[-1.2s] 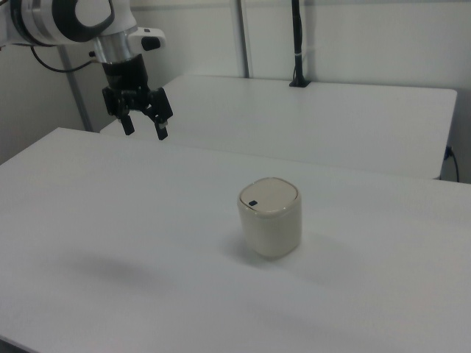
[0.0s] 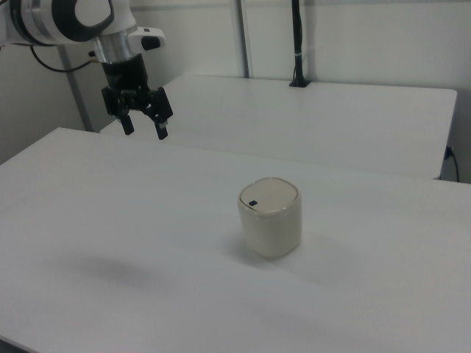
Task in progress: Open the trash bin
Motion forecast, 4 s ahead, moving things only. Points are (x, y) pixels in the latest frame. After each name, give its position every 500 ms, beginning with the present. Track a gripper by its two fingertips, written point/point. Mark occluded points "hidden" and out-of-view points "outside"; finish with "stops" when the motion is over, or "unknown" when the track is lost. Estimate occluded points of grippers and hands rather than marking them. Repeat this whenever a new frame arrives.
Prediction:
cream trash bin lid: (269, 195) (269, 195) (269, 195) (269, 195) (269, 195) (269, 195) (269, 195) (269, 193) (281, 171)
gripper: (164, 138)/(134, 134) (154, 142)/(146, 141) (162, 145)/(161, 145) (224, 159)/(224, 159) (261, 178)/(260, 178) (273, 197)/(273, 197) (256, 201)/(256, 200) (257, 199)/(257, 199) (200, 159)/(199, 159)

